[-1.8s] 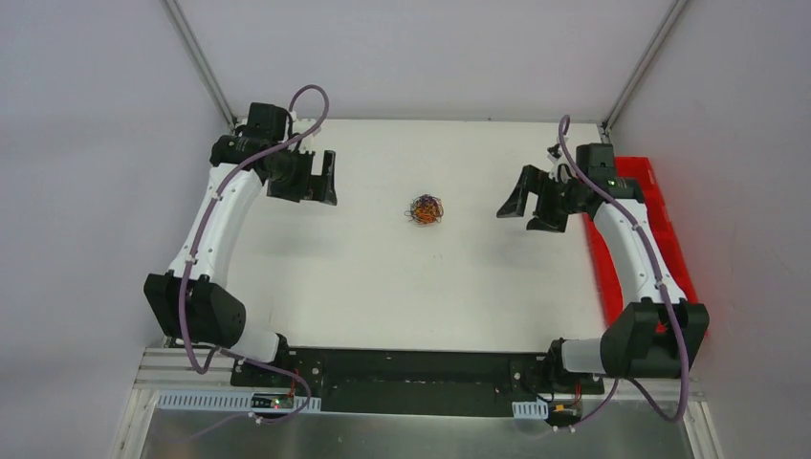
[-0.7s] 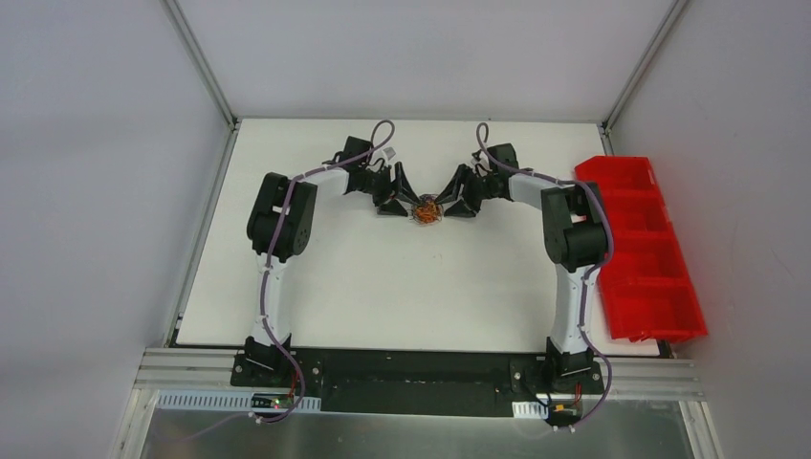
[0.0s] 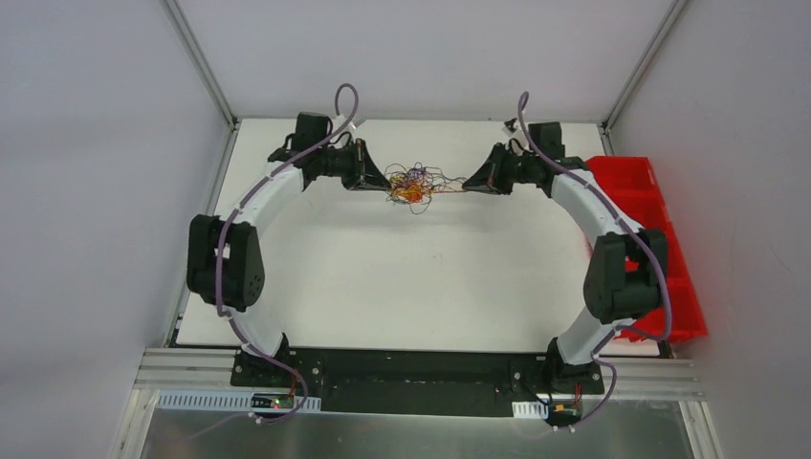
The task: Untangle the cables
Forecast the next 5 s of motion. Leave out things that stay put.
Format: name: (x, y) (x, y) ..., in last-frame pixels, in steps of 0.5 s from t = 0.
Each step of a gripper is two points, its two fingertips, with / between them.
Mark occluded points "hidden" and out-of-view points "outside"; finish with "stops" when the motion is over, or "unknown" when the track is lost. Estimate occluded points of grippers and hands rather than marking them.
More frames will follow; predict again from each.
tangled orange cable bundle: (413, 188) (468, 195) (511, 209) (509, 210) (489, 195) (449, 189) (453, 188) stops
thin dark cable: (412, 189) (378, 195) (286, 218) (294, 232) (322, 233) (349, 244) (339, 242) (332, 241) (355, 248) (382, 256) (418, 270)
thin dark cable: (418, 186) (428, 196) (400, 214) (393, 216) stops
robot's left gripper: (386, 186)/(387, 186) (316, 193)/(317, 192) (251, 207)/(252, 207) (249, 213)/(250, 213) (300, 204)/(300, 204) (321, 225)/(339, 218) (276, 224)/(295, 210) (268, 230)/(287, 221) (300, 224)/(301, 224) (334, 220)/(335, 219) (379, 248)/(380, 248)
robot's right gripper: (466, 187)/(466, 187) (535, 189)/(535, 189) (573, 192)/(573, 192) (564, 186)/(564, 186) (511, 151)/(511, 151) (464, 169)/(487, 178) (391, 232)/(413, 225) (378, 240)/(398, 231) (379, 259)/(404, 258) (396, 256)/(419, 269) (433, 255)/(452, 256)

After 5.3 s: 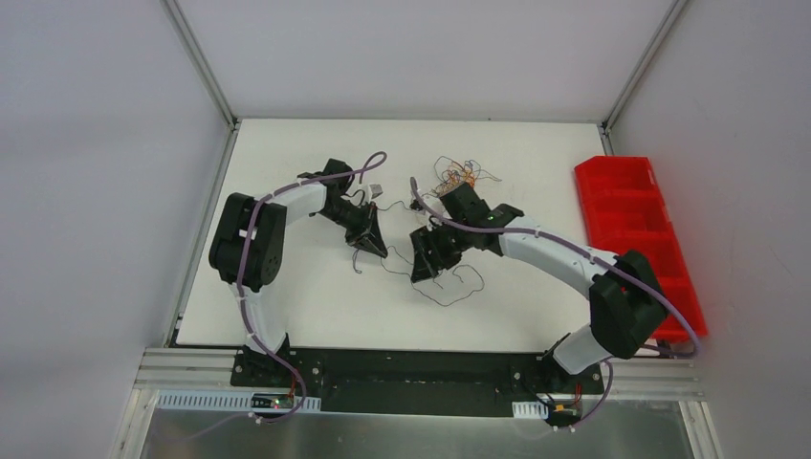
thin dark cable: (442, 280) (440, 279) (441, 249) (456, 204) (520, 168) (605, 138) (620, 133) (628, 147) (640, 164) hidden hidden
robot's left gripper: (388, 254)/(388, 253) (384, 247)/(385, 247) (390, 237)/(391, 236) (421, 209)/(426, 206) (351, 163)/(373, 160) (351, 182)/(372, 183) (355, 190)/(374, 190) (356, 195)/(375, 193) (356, 197)/(375, 196) (356, 204)/(375, 202) (352, 206)/(373, 204)
robot's right gripper: (413, 279)/(426, 271) (411, 287)/(413, 285) (402, 203)/(402, 203) (424, 147)/(424, 147) (533, 113)/(533, 113) (633, 95)/(633, 95) (653, 98)/(653, 98) (649, 111)/(649, 111) (649, 130)/(649, 130) (624, 158)/(627, 159) (605, 138)/(634, 147)

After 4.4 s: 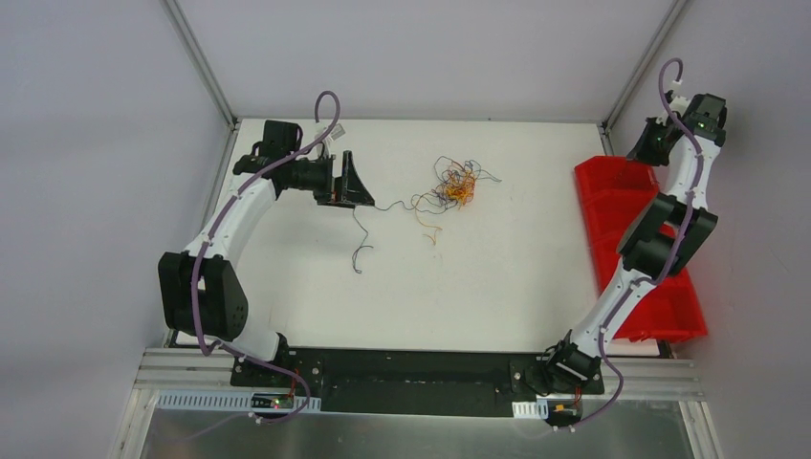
tangled orange cable bundle: (456, 188) (456, 189) (456, 190) (456, 191) (456, 192) (456, 194) (453, 195) (465, 200) (464, 204) (463, 212) (466, 221)
thin dark cable: (387, 216) (387, 216) (387, 216) (387, 216) (387, 215) (391, 212) (401, 189) (388, 134) (348, 104) (319, 105) (296, 116)
robot's left gripper: (356, 203)/(375, 201) (353, 206)/(374, 204) (371, 190)/(384, 188) (412, 196)/(418, 196) (414, 195)/(418, 194) (419, 197)/(419, 196) (386, 123)/(387, 123) (328, 37)/(328, 37) outside outside outside
robot's right gripper: (627, 158)/(628, 158) (608, 140)/(637, 150) (502, 155)/(525, 156) (444, 187)/(461, 189) (445, 185)/(461, 186) (447, 188)/(463, 189) (450, 195)/(465, 197) (459, 204)/(474, 206) (461, 209)/(476, 211) (460, 213)/(476, 214) (463, 216)/(479, 216)

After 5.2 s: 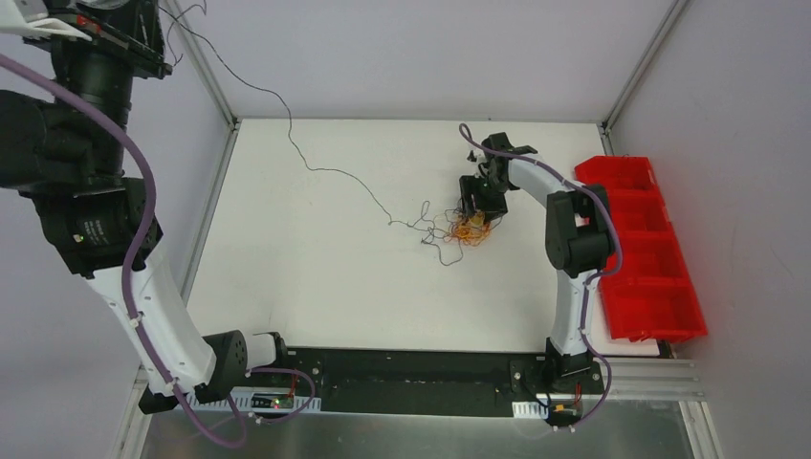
tangled orange cable bundle: (469, 227) (464, 231) (464, 231) (464, 231) (413, 220) (398, 217) stops
thin dark cable: (289, 124) (308, 129) (304, 124) (307, 124) (349, 118) (393, 158) (421, 183) (443, 202) (447, 209) (441, 216) (441, 227)
robot's left gripper: outside (216, 29)/(217, 29) (202, 9)/(203, 9) (204, 11)/(205, 11) (277, 115)/(277, 115) (340, 150)/(341, 150) (418, 185)/(418, 185) (426, 186)/(426, 186) (427, 193)/(427, 193) (431, 202)/(432, 203) (433, 207)/(433, 207)
robot's right gripper: (463, 223)/(483, 222) (446, 200)/(464, 193) (391, 227)/(402, 213) (386, 221)/(386, 221) (371, 100)/(371, 100) (396, 126)/(396, 126) (416, 201)/(416, 201) (427, 206)/(427, 206) (434, 209)/(434, 209) stops

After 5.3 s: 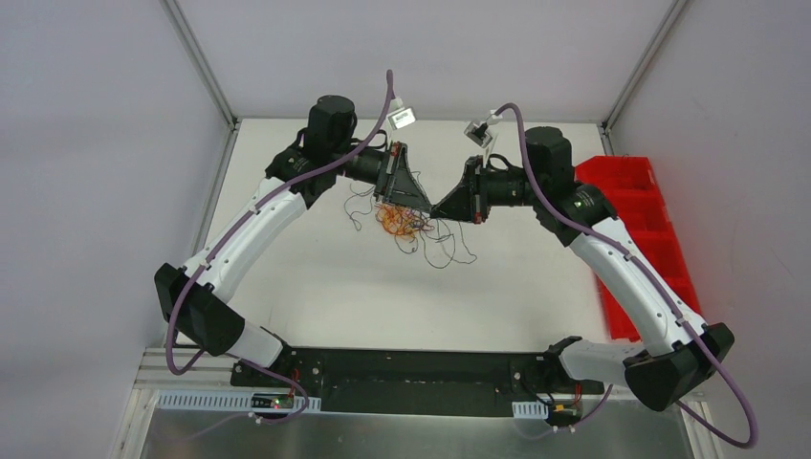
thin dark cable: (442, 235) (467, 217) (491, 198) (515, 180) (486, 220) (478, 209) (487, 173) (495, 166) (483, 173) (468, 181) (477, 180)
robot's left gripper: (433, 206)/(433, 206) (391, 170)/(408, 180) (386, 170)/(405, 186) (427, 127)/(437, 164) (469, 173)/(465, 217) (472, 200)/(473, 201) (487, 173)/(492, 179) (490, 171)/(500, 184) (472, 158)/(493, 170) (462, 159)/(485, 177) (435, 153)/(454, 191)
robot's right gripper: (430, 214)/(430, 214) (511, 159)/(511, 159) (585, 127)/(585, 127) (516, 161)/(516, 161) (477, 203)/(477, 203) (469, 179)/(469, 179) (474, 139)/(474, 139) (474, 137)/(474, 137) (472, 138)/(472, 138) (475, 149)/(475, 149) (476, 157)/(476, 157)

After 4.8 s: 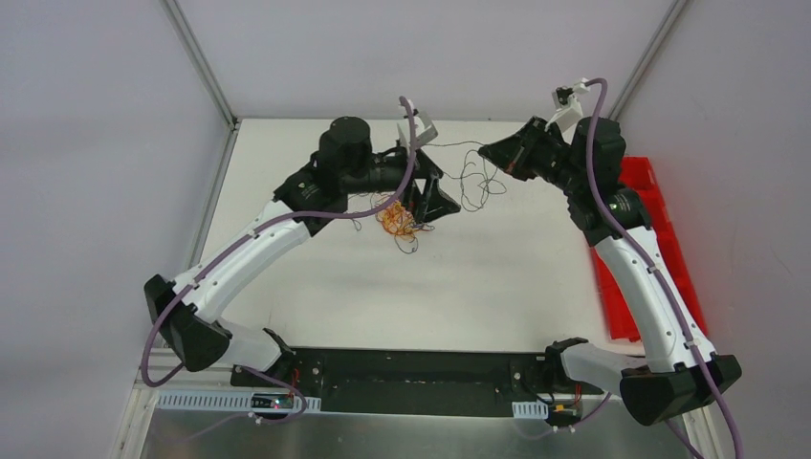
thin dark cable: (475, 176) (480, 189) (472, 199) (473, 205) (469, 203) (463, 193) (457, 188) (460, 174) stops
robot's left gripper: (443, 173)/(461, 206) (451, 162)/(458, 200) (430, 135)/(450, 174) (461, 160)/(473, 189) (466, 190)/(486, 207) (473, 181)/(476, 182) (465, 172)/(466, 172) (482, 164)/(483, 164) (485, 164)/(485, 164) (487, 164)/(488, 164) (488, 158)/(489, 158)
robot's right gripper: (480, 150)/(480, 150) (476, 164)/(476, 164) (471, 170)/(471, 170) (464, 173)/(464, 173) (459, 165)/(459, 165) (463, 159)/(463, 159) (478, 148)/(502, 157) (452, 178)/(479, 158) (461, 183)/(492, 160) (448, 191)/(473, 172) (436, 193)/(457, 181)

